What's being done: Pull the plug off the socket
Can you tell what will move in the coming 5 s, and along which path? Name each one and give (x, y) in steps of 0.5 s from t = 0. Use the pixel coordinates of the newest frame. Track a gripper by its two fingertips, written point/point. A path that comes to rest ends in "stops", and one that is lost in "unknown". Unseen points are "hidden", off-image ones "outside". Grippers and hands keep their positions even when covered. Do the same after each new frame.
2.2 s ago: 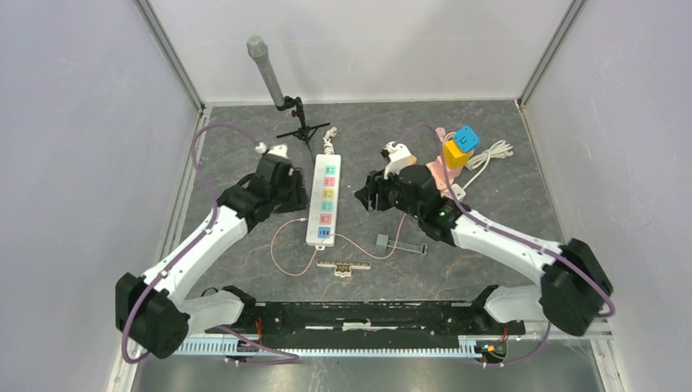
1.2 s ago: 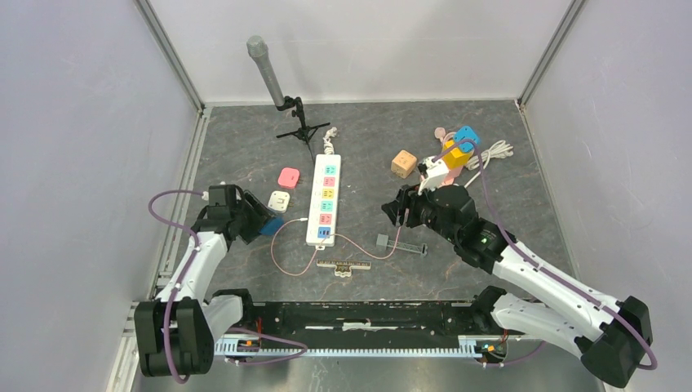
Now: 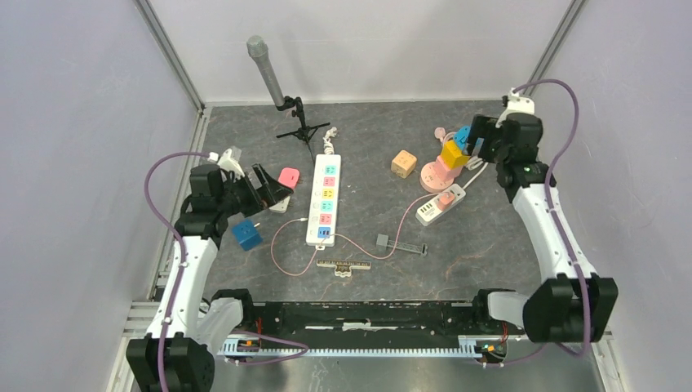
blue plug adapter: (464, 138) (463, 137) (463, 136) (457, 138) (433, 152) (412, 160) stops
yellow cube adapter: (455, 155) (454, 154) (453, 154) (447, 155) (424, 168) (405, 178) stops
pink cube adapter: (446, 168) (445, 167) (445, 167) (438, 168) (416, 181) (398, 190) stops
round pink socket: (437, 178) (436, 177) (436, 177) (429, 177) (407, 189) (389, 199) stops
orange cube adapter: (403, 164) (403, 164) (403, 164) (403, 163) (399, 163) (387, 164) stops
robot's left gripper: (271, 200)/(291, 190) (284, 206)/(303, 199) (300, 208)/(319, 204) (311, 210)/(331, 206) (328, 197)/(347, 191) (361, 193)/(380, 187) (376, 184)/(396, 177) (389, 185)/(405, 179) (389, 185)/(407, 179) (392, 182)/(404, 178) (396, 181)/(403, 179)
robot's right gripper: (467, 141)/(499, 146) (457, 143)/(478, 146) (458, 145)/(472, 148) (461, 143)/(463, 144) (429, 161)/(431, 161) (410, 170)/(419, 170) (409, 162)/(423, 161) (413, 163)/(417, 163) stops

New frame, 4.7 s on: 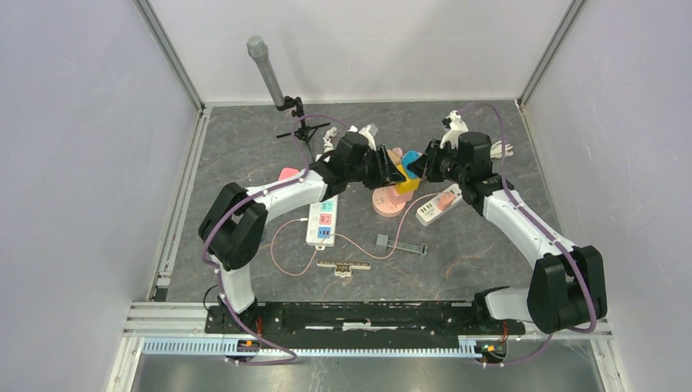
blue plug adapter: (413, 164) (413, 162) (414, 152) (428, 146) (446, 157) (442, 172) (442, 164) hidden hidden hidden hidden
robot's left gripper: (395, 181)/(403, 178) (396, 181)/(403, 178) (397, 177)/(402, 176) (393, 177)/(404, 174) (378, 177)/(401, 173) (348, 200)/(374, 199) (347, 191)/(373, 191) (351, 191)/(375, 190) (361, 194)/(382, 190) (376, 189)/(392, 185) (382, 193)/(395, 188)
robot's right gripper: (409, 166)/(413, 166) (411, 166)/(414, 166) (408, 154)/(411, 154) (431, 143)/(435, 143) (444, 163)/(448, 164) (436, 166)/(451, 171) (431, 158)/(455, 159) (398, 181)/(426, 174) (395, 177)/(422, 169) (396, 177)/(417, 170) (397, 178)/(416, 173)

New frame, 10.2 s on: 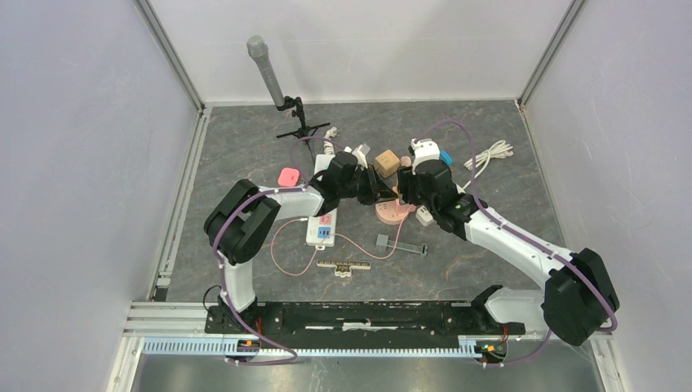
yellow cube adapter: hidden hidden hidden hidden (384, 175) (387, 177) (391, 180) (366, 195) (358, 192) (350, 187) (349, 179)
robot's left gripper: (393, 200)/(395, 199) (394, 200)/(395, 200) (395, 200)/(396, 200) (394, 200)/(396, 199) (396, 197)/(398, 196) (393, 196)/(399, 193) (349, 204)/(368, 197) (291, 197)/(317, 185) (278, 198)/(303, 185) (278, 194)/(302, 181) (294, 204)/(317, 194)
robot's right gripper: (398, 188)/(417, 183) (397, 189)/(416, 184) (398, 188)/(418, 185) (396, 188)/(416, 183) (381, 176)/(399, 172) (384, 174)/(403, 171) (387, 178)/(406, 174) (361, 191)/(377, 189) (349, 189)/(367, 189) (350, 168)/(373, 165) (392, 187)/(421, 184)

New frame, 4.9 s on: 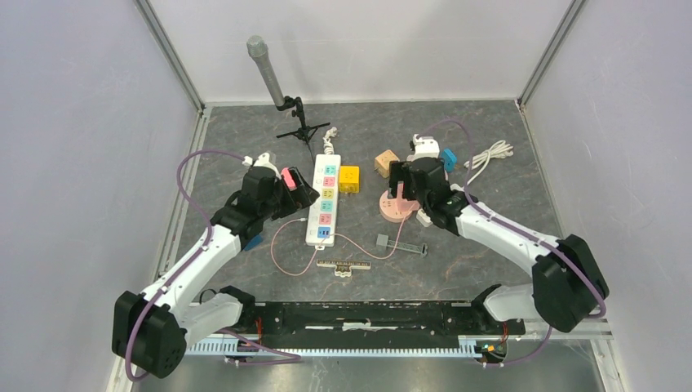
pink cube adapter: (404, 198) (399, 199) (382, 206) (378, 210) stops
round pink socket: (396, 206) (390, 208) (374, 216) stops
robot's left gripper: (293, 204)/(316, 193) (303, 206)/(326, 197) (332, 223)/(354, 217) (346, 224)/(363, 219) (354, 216)/(364, 213) stops
robot's right gripper: (391, 182)/(420, 180) (396, 197)/(415, 194) (374, 209)/(393, 204) (370, 218)/(395, 212) (371, 208)/(391, 203) stops

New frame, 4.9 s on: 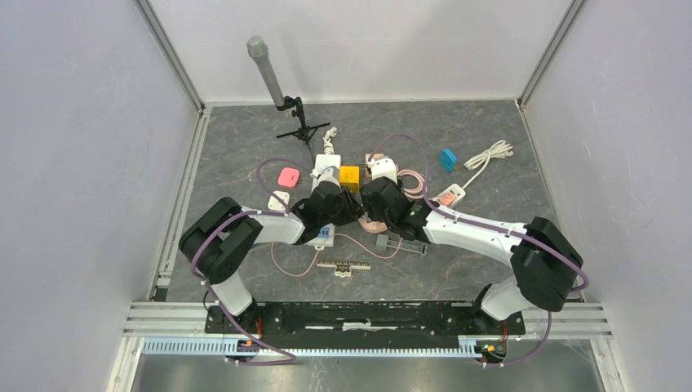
robot's left gripper: (358, 214)/(364, 212) (359, 213)/(365, 211) (358, 213)/(364, 211) (358, 210)/(364, 208) (358, 209)/(362, 207) (354, 212)/(359, 210) (340, 224)/(354, 220) (348, 228)/(359, 224) (358, 225)/(367, 222) (363, 220)/(371, 217) (338, 223)/(354, 217)

